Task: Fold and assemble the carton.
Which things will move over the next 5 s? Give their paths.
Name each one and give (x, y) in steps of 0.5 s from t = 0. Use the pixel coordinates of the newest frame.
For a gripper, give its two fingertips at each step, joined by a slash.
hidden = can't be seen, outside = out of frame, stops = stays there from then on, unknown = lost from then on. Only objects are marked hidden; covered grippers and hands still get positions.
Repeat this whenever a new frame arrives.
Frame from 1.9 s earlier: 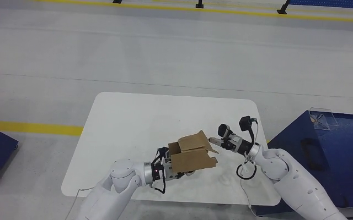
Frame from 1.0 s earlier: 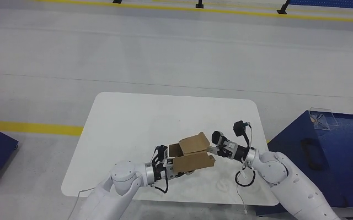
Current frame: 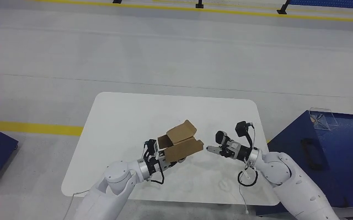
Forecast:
robot's left gripper: (186, 150)/(186, 150) (189, 153)/(189, 153) (190, 154)/(190, 154) (191, 155)/(191, 155) (190, 156)/(190, 156) (190, 156)/(190, 156) (188, 154)/(188, 154) (189, 154)/(189, 154) (188, 150)/(188, 150) (191, 153)/(191, 153) (193, 155)/(193, 154)
robot's right gripper: (207, 149)/(216, 135) (198, 147)/(210, 133) (198, 147)/(208, 132) (205, 134)/(221, 120) (198, 139)/(215, 124) (195, 138)/(215, 123) (189, 147)/(207, 129) (198, 138)/(216, 123) (199, 152)/(213, 139) (200, 150)/(209, 138) (203, 143)/(211, 131)

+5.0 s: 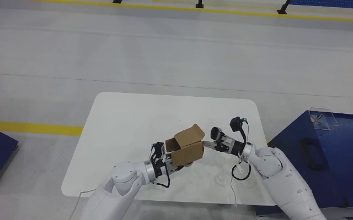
robot's left gripper: (193, 155)/(193, 154) (194, 156)/(194, 155) (194, 156)/(194, 156) (194, 156)/(194, 155) (194, 156)/(194, 156) (194, 158)/(194, 158) (193, 159)/(193, 159) (194, 159)/(194, 158) (194, 158)/(194, 158) (195, 159)/(195, 159) (203, 161)/(202, 161)
robot's right gripper: (203, 143)/(211, 131) (199, 144)/(208, 131) (197, 144)/(207, 132) (202, 139)/(210, 128) (206, 144)/(214, 135) (201, 146)/(209, 136) (201, 147)/(208, 137) (210, 139)/(216, 128) (258, 118)/(258, 113) stops

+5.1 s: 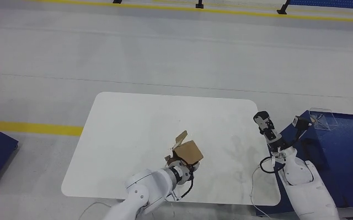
brown cardboard carton: (185, 155) (181, 161) (182, 160) (183, 159) (183, 159) (183, 159) (183, 159) (183, 159) (187, 158) (189, 157) (190, 157)
robot's left gripper: (196, 163)/(195, 162) (186, 171)/(186, 171) (194, 169)/(188, 158) (198, 170)/(180, 139) (203, 177)/(186, 143) (190, 176)/(180, 143) (150, 193)/(163, 163) (158, 181)/(175, 155) (162, 180)/(180, 156) (165, 179)/(181, 154) (171, 179)/(190, 156)
robot's right gripper: (257, 118)/(258, 113) (257, 118)/(258, 113) (257, 118)/(258, 113) (257, 118)/(258, 113) (257, 118)/(258, 113) (241, 125)/(250, 117) (203, 147)/(222, 132) (188, 152)/(209, 137) (186, 154)/(207, 139) (191, 146)/(213, 132) (194, 149)/(215, 136)

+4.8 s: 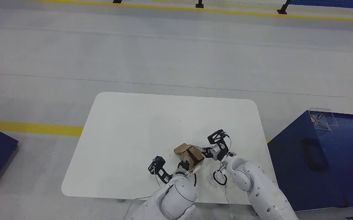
brown cardboard carton: (190, 157) (190, 157) (190, 158) (186, 154) (181, 151) (180, 150) (180, 150) (180, 150) (178, 150) (176, 150) (175, 150)
robot's left gripper: (171, 179)/(188, 154) (171, 180)/(189, 156) (172, 175)/(186, 148) (173, 175)/(186, 148) (174, 177)/(186, 150) (179, 167)/(181, 140) (170, 159)/(166, 137) (168, 159)/(154, 142) (162, 155)/(149, 140) (159, 151)/(145, 136) (164, 156)/(149, 140)
robot's right gripper: (193, 148)/(215, 135) (194, 145)/(216, 133) (207, 157)/(226, 138) (198, 159)/(218, 141) (189, 144)/(210, 129) (193, 134)/(215, 122) (190, 132)/(213, 120) (178, 139)/(201, 123) (176, 142)/(198, 126) (176, 142)/(197, 126) (175, 145)/(196, 127)

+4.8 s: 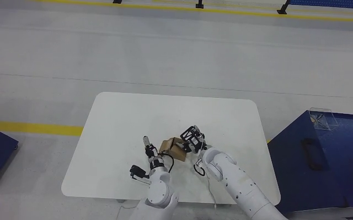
brown cardboard carton: (175, 150) (175, 150) (175, 149) (179, 149) (189, 151) (195, 152) (188, 151) (183, 150) (181, 151) stops
robot's left gripper: (160, 150)/(144, 136) (162, 156)/(147, 140) (158, 146)/(142, 133) (167, 141)/(156, 128) (184, 146)/(176, 130) (178, 149)/(169, 129) (173, 153)/(168, 131) (173, 157)/(172, 135) (167, 161)/(177, 141) (173, 162)/(180, 145) (172, 162)/(179, 146)
robot's right gripper: (175, 144)/(196, 127) (175, 147)/(195, 129) (176, 148)/(196, 129) (185, 138)/(206, 121) (201, 128)/(224, 116) (206, 136)/(228, 122) (196, 150)/(214, 134) (185, 141)/(204, 125) (186, 137)/(207, 121) (183, 141)/(203, 124) (181, 144)/(200, 126)

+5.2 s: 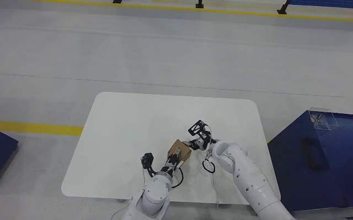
brown cardboard carton: (179, 152) (180, 152) (180, 152) (179, 152) (179, 152) (180, 152) (182, 153) (191, 157) (177, 157) stops
robot's left gripper: (173, 162)/(179, 147) (172, 161)/(178, 149) (169, 158)/(176, 144) (153, 147)/(175, 139) (166, 147)/(190, 169) (164, 144)/(186, 163) (174, 145)/(185, 154) (178, 154)/(188, 152) (153, 148)/(175, 144) (164, 136)/(191, 146) (182, 152)/(182, 152)
robot's right gripper: (181, 144)/(201, 127) (181, 141)/(201, 125) (180, 146)/(199, 128) (183, 141)/(203, 125) (179, 141)/(199, 126) (179, 140)/(198, 125) (190, 130)/(211, 118) (200, 127)/(221, 118) stops

